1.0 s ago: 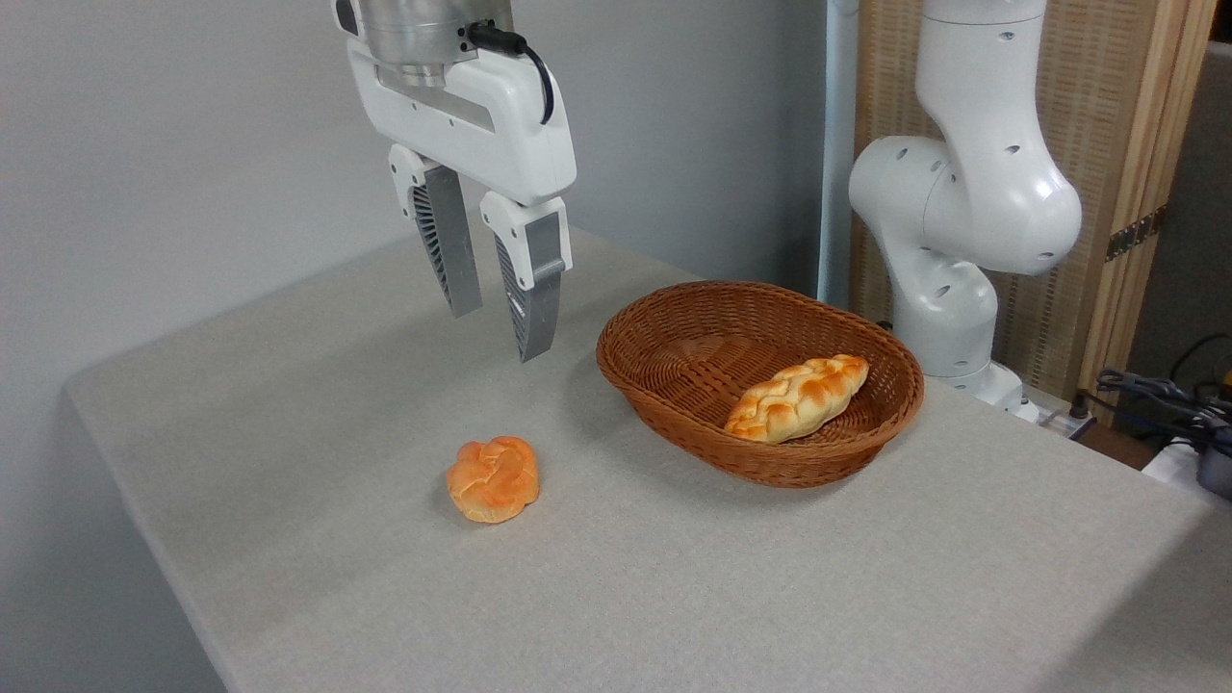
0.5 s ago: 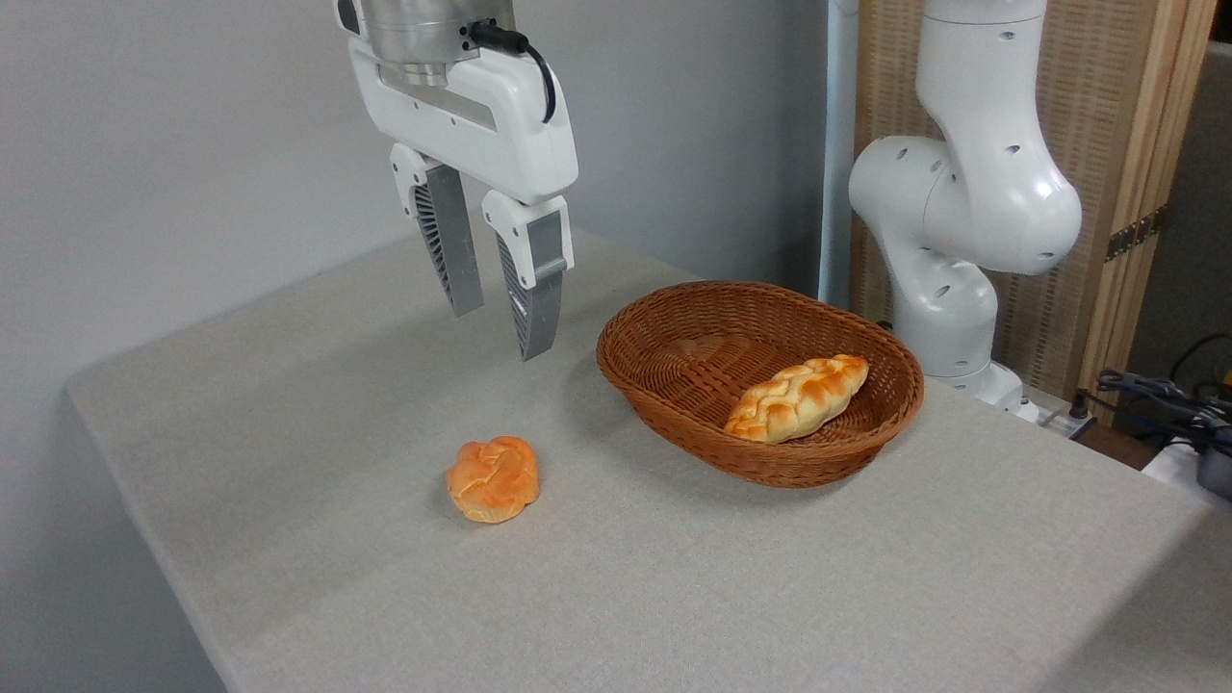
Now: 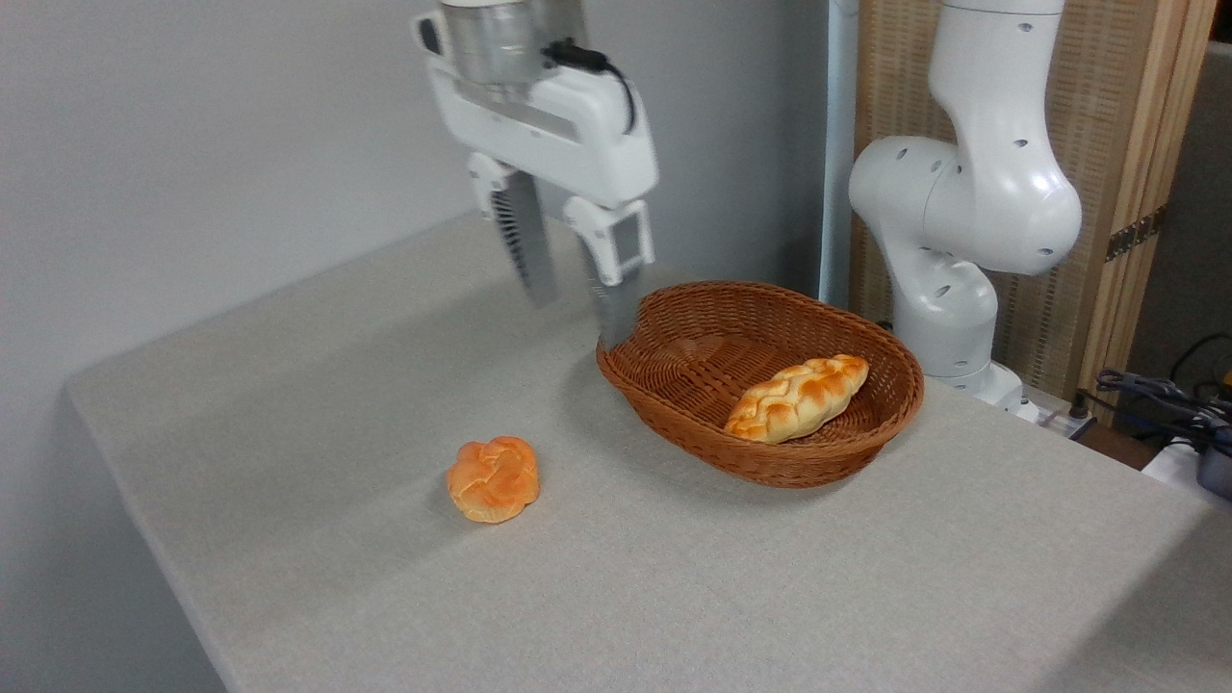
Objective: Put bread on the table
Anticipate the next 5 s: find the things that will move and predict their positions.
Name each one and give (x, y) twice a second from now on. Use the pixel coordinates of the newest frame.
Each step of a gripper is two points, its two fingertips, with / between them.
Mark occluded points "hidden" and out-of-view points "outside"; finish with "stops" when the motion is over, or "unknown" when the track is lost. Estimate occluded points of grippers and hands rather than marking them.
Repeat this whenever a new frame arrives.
long braided bread loaf: (797, 398) (797, 398) (797, 398) (797, 398) (797, 398) (796, 397) (795, 395) (764, 365) (682, 385) (599, 520) (599, 549)
robot gripper: (543, 304)/(614, 348) (716, 327)/(782, 375) (753, 345)/(803, 397) (766, 379)/(816, 431) (770, 391)/(820, 441) (773, 393)/(813, 431) (777, 394)/(806, 422) (751, 361)/(776, 384) (671, 382)/(697, 406) (587, 505)/(619, 539) (578, 499)/(624, 551)

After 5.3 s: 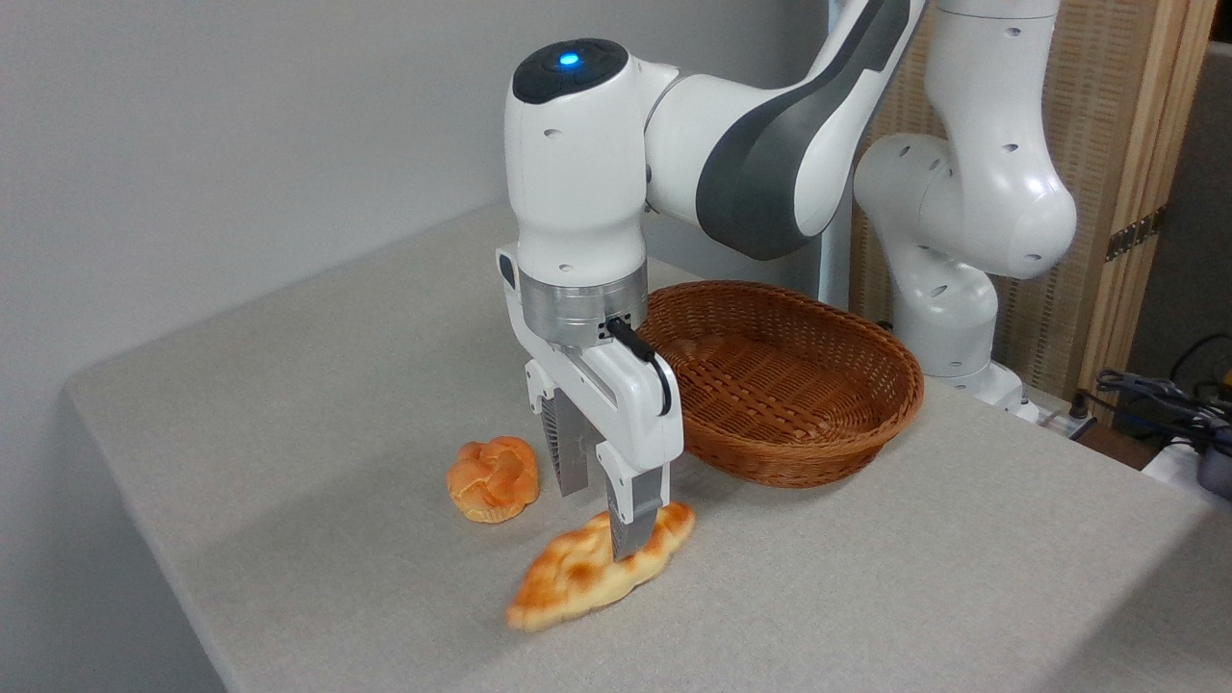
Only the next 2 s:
robot gripper: (572, 495)/(628, 558) (539, 387)/(599, 447) (518, 360)/(581, 413) (496, 334)/(563, 380) (483, 318)/(552, 360)

